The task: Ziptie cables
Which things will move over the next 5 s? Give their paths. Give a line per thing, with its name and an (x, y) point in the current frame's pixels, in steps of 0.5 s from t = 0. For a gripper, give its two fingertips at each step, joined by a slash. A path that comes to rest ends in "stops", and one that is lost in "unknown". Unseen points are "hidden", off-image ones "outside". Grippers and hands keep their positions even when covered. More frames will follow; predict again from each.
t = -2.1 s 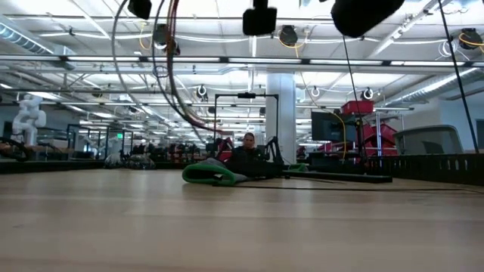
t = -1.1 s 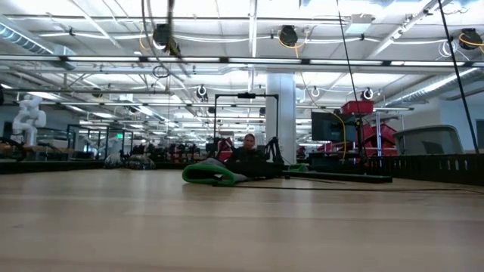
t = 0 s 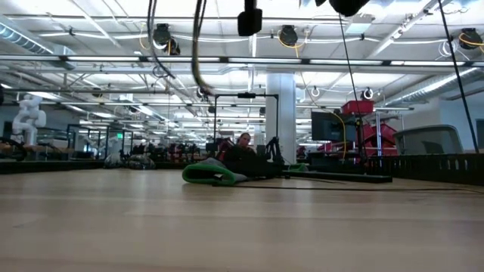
multicolored cable bundle: (181, 42) (157, 45) (153, 43) (158, 39) (195, 39) (209, 46) (219, 48) (220, 43) (213, 49) (178, 52) (159, 48)
looped black zip tie: hidden (221, 8) hidden hidden hidden (192, 5) (197, 4) hidden (269, 17) (324, 118) (376, 188)
robot's right gripper: outside (216, 1)/(216, 1) outside outside outside outside outside outside outside (320, 96)/(320, 96) (303, 133)/(303, 133)

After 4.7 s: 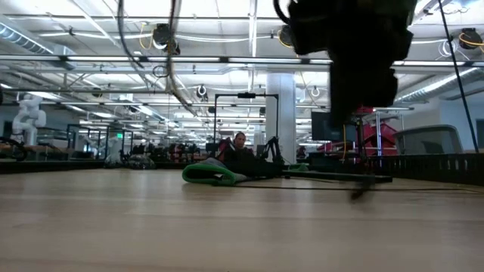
multicolored cable bundle: (157, 50) (160, 47) (160, 59) (178, 59) (175, 61) (169, 60) (163, 55) (165, 61) (177, 76) (176, 83) (173, 82)
looped black zip tie: (360, 186) (387, 190) (387, 190) (387, 190) (383, 190) (396, 189) (367, 120) hidden hidden hidden hidden
work glove with green cuff: (231, 172) (231, 172) (231, 172) (231, 172) (231, 172) (231, 172) (231, 172) (225, 171) (214, 169) (210, 168) (210, 168)
robot's right gripper: (332, 125)/(332, 125) (402, 134)/(402, 134) (334, 154)/(349, 154) (343, 173)/(365, 171) (341, 201)/(361, 204) (355, 203)/(355, 203) (340, 115)/(340, 116) (324, 31)/(324, 31) outside outside outside

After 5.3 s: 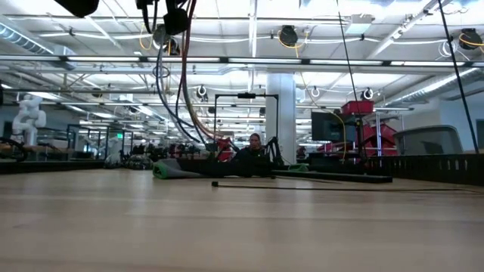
multicolored cable bundle: (176, 79) (177, 80) (179, 82) (179, 82) (194, 79) (206, 78) (219, 77) (209, 85) (198, 94) (177, 113) (169, 129)
looped black zip tie: hidden hidden hidden hidden hidden hidden hidden hidden (243, 10) (228, 44) (221, 51)
robot's left gripper: outside outside outside outside outside outside outside outside (244, 1)/outside (227, 48)/(227, 46) (221, 74)/(222, 71)
robot's right gripper: outside outside outside outside outside outside outside outside outside (218, 29)/(218, 29) (214, 26)/(214, 26)

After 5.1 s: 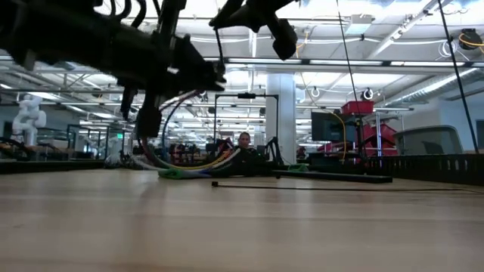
multicolored cable bundle: (169, 132) (172, 139) (179, 146) (183, 147) (182, 145) (187, 141) (192, 136) (195, 131) (196, 125) (210, 130) (245, 152)
looped black zip tie: (220, 51) (225, 70) (222, 101) (234, 120) (241, 112) (244, 104) (247, 95) (247, 83) (243, 66) (245, 62) (256, 77)
work glove with green cuff: (216, 170) (221, 169) (221, 169) (221, 169) (221, 169) (223, 169) stops
robot's left gripper: (223, 84)/(224, 81) (238, 101)/(238, 98) (227, 129)/(229, 125) (222, 148)/(228, 132) (225, 154)/(234, 129) (239, 135)/(243, 116) (251, 109)/(253, 92) (257, 88)/(259, 71) (257, 73)/(257, 56) (266, 46)/(264, 28) (272, 12)/outside
robot's right gripper: (214, 26)/(214, 26) (215, 55)/(215, 55) (205, 83)/(205, 83) (199, 92)/(199, 92) (204, 96)/(204, 96) (213, 85)/(213, 85) (227, 69)/(227, 69) (231, 63)/(231, 63) (236, 61)/(236, 61) (237, 60)/(237, 60) (238, 57)/(238, 57)

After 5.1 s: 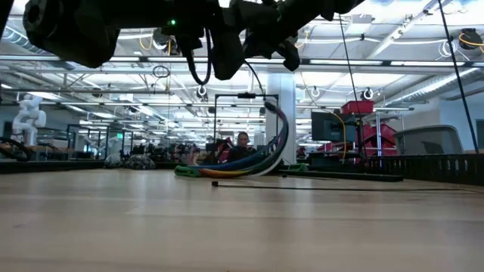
multicolored cable bundle: (252, 156) (249, 160) (247, 164) (251, 158) (252, 154) (235, 166) (217, 179) stops
looped black zip tie: (258, 80) (268, 99) (278, 117) (261, 99) (242, 77) hidden hidden hidden hidden (272, 180) (270, 180)
robot's left gripper: (273, 6)/outside (209, 15)/outside (182, 30)/(181, 11) (182, 30)/(182, 11) (182, 27)/(181, 8) (182, 22)/(180, 3) (181, 26)/(181, 7) (180, 8)/outside outside (188, 13)/outside (189, 36)/(190, 14)
robot's right gripper: (238, 57)/(238, 57) (236, 58)/(236, 58) (247, 98)/(247, 98) (228, 125)/(228, 125) (172, 65)/(172, 65) (164, 59)/(164, 59) outside (174, 68)/(177, 71) (143, 6)/(164, 46) (391, 112)/(395, 113) (308, 168)/(312, 164)

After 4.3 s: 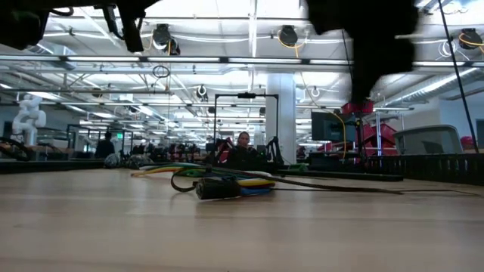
looped black zip tie: (272, 180) (271, 180) (270, 180) (270, 180) (292, 163) (352, 109) (416, 113) (431, 105) (431, 111) (433, 111) (431, 99)
robot's left gripper: outside (189, 35)/(190, 13) (189, 37)/(190, 15) (189, 37)/(190, 16) (189, 38)/(190, 17) (185, 64)/(188, 44) (184, 120)/(187, 105) (261, 160)/(274, 151) (254, 173)/(269, 168) (237, 141)/(227, 145) (260, 170)/(239, 176)
robot's right gripper: (341, 104)/(351, 114) (310, 150)/(317, 151) (298, 168)/(300, 164) (302, 194)/(302, 188) (294, 195)/(294, 195) (345, 106)/(345, 106) outside outside outside outside outside

